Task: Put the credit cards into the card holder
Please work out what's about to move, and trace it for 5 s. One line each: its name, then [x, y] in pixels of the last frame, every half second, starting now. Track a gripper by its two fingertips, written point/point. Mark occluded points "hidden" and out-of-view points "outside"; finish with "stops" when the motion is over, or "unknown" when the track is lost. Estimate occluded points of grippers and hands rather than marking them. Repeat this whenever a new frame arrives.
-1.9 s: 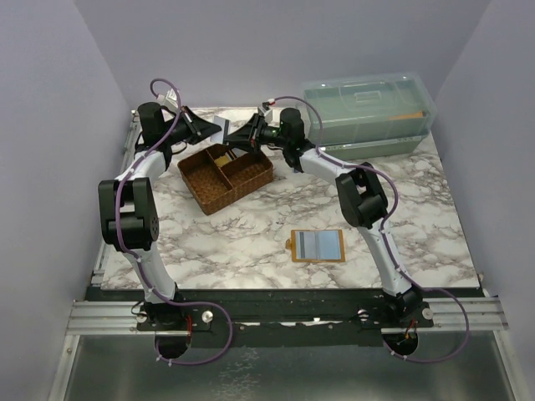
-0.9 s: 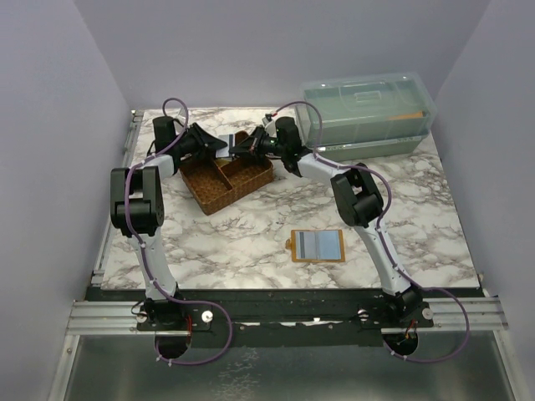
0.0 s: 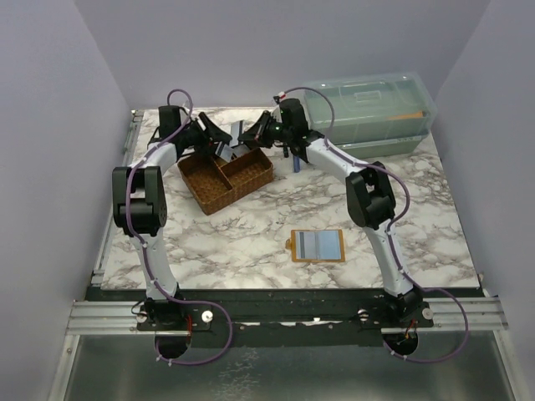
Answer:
grey card with black stripe: [237, 132] [257, 119] [299, 187] [318, 247] [321, 252] [322, 253] [321, 253] [319, 251] [315, 244] stops
robot's left gripper: [222, 147]/[230, 137] [212, 149]/[225, 139] [222, 155]/[237, 148] [298, 222]/[305, 221] [303, 241]/[306, 240] [299, 245]/[302, 244] [298, 244]/[300, 243] [297, 243]/[299, 243] [296, 242]/[298, 242] [296, 241]/[298, 241] [291, 235]/[299, 235]
robot's right gripper: [238, 140]/[238, 140] [260, 128]/[260, 128] [305, 193]/[305, 193] [323, 253]/[323, 253] [326, 256]/[326, 256] [327, 257]/[327, 257] [327, 258]/[327, 258] [325, 255]/[325, 255] [323, 250]/[323, 250] [322, 246]/[323, 246] [321, 243]/[327, 247]

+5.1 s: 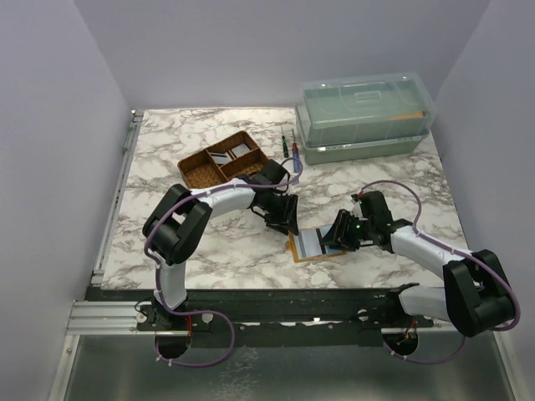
light grey printed card: [241, 150] [241, 150] [241, 150] hidden hidden [241, 150] [241, 150] hidden [237, 153] [243, 160] [252, 170]
brown wicker basket: [226, 172] [226, 172] [226, 172] [226, 172] [226, 172] [226, 172] [225, 172] [224, 174] [223, 175] [226, 181] [232, 188]
robot's left gripper: [289, 233]/[298, 234] [286, 242]/[288, 242] [291, 244]/[293, 244] [284, 236]/[291, 236] [243, 177]/[261, 170] [221, 135]/[237, 124] [215, 150]/[231, 142] [217, 166]/[233, 158] [224, 161]/[240, 152] [224, 165]/[242, 155] [229, 175]/[249, 168]
robot's right gripper: [322, 241]/[329, 245] [320, 238]/[325, 241] [307, 237]/[311, 239] [311, 228]/[321, 231] [314, 182]/[330, 182] [325, 180]/[343, 180] [326, 183]/[344, 182] [326, 184]/[344, 183] [326, 184]/[344, 183] [327, 184]/[345, 184] [326, 189]/[343, 190]

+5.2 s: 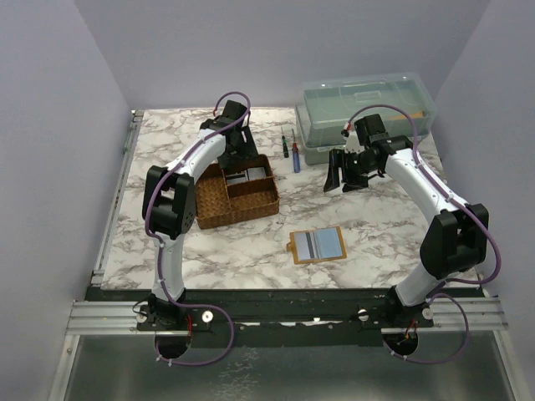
light grey printed card: [256, 174] [255, 173] [259, 171] [270, 171] [274, 172] [272, 173] [271, 173] [270, 173] [268, 173] [263, 173] [260, 174]
brown wicker basket: [235, 191] [234, 190] [235, 188] [243, 185] stops
robot's left gripper: [233, 167]/[253, 160] [241, 174]/[261, 166] [253, 175]/[264, 170] [267, 172]/[269, 171] [272, 169]/[275, 166] [271, 163]/[272, 162] [262, 171]/[278, 163] [262, 174]/[281, 167] [266, 170]/[274, 168] [265, 165]/[267, 164] [259, 166]/[259, 166]

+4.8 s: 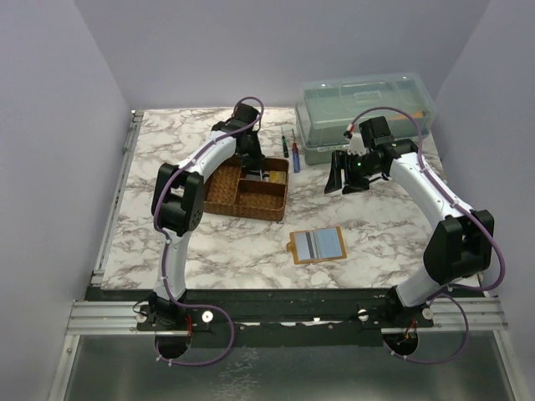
robot's left gripper: [261, 167]/[261, 167] [259, 165]/[259, 165] [258, 168]/[258, 168] [254, 160]/[254, 160] [254, 162]/[254, 162] [253, 162]/[253, 162] [252, 160]/[252, 160] [250, 159]/[250, 159] [249, 165]/[249, 165] stops
robot's right gripper: [326, 191]/[342, 192] [316, 176]/[329, 179] [282, 171]/[294, 172] [268, 172]/[280, 173] [256, 173]/[268, 173] [251, 171]/[265, 170] [260, 173]/[275, 168] [265, 181]/[280, 175] [257, 177]/[272, 171] [252, 176]/[266, 169] [239, 192]/[255, 180]

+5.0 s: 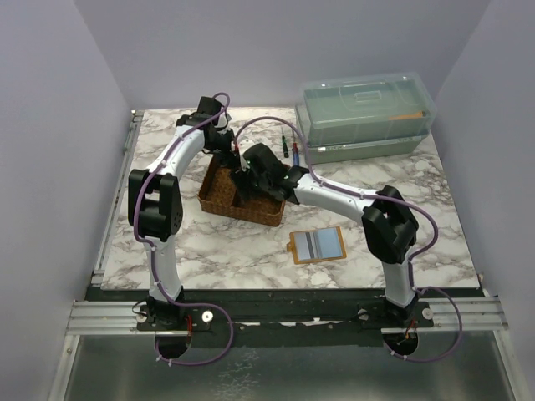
light grey printed card: hidden hidden hidden [313, 164] [323, 173] [329, 175] [327, 184] [317, 220] [313, 240] [302, 234] [285, 223]
brown wicker basket: [245, 190] [245, 190] [245, 190] [245, 190] [245, 190] [245, 190] [245, 190] [246, 189] [250, 188] [242, 183] [216, 169]
robot's left gripper: [247, 168]/[247, 168] [248, 168]/[248, 168] [242, 167]/[254, 161] [237, 135]/[255, 127] [306, 178]/[315, 174] [318, 168]/[320, 165] [324, 175]/[324, 175] [310, 218]/[310, 218] [314, 233]/[314, 233] [300, 225]/[300, 225] [289, 216]/[289, 216]
robot's right gripper: [239, 192]/[255, 180] [244, 181]/[258, 171] [257, 175]/[257, 175] [301, 159]/[301, 159] [324, 177]/[324, 177] [328, 172]/[328, 172] [330, 174]/[333, 179] [330, 223]/[335, 225] [331, 237]/[331, 237] [328, 232]/[328, 232] [327, 228]/[327, 228]

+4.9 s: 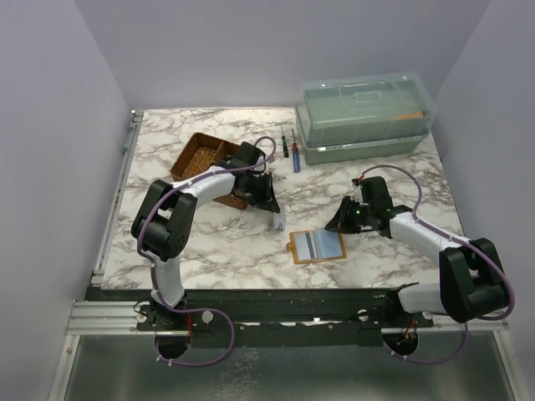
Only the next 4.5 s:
light grey printed card: [279, 218] [311, 246] [310, 253] [313, 250] [314, 247] [315, 246] [317, 246] [320, 244] stops
robot's left gripper: [280, 211]/[280, 211] [312, 236]/[312, 236] [311, 248]/[311, 248] [313, 243]/[313, 243] [314, 238]/[314, 238] [314, 238]/[314, 238] [314, 237]/[314, 237] [317, 236]/[318, 235] [317, 235]/[323, 233] [312, 233]/[322, 231]
robot's right gripper: [327, 227]/[327, 227] [330, 235]/[330, 235] [331, 235]/[331, 235] [331, 235]/[331, 235] [331, 235]/[331, 235] [332, 234]/[335, 235] [336, 238]/[339, 239] [335, 238]/[336, 239] stops

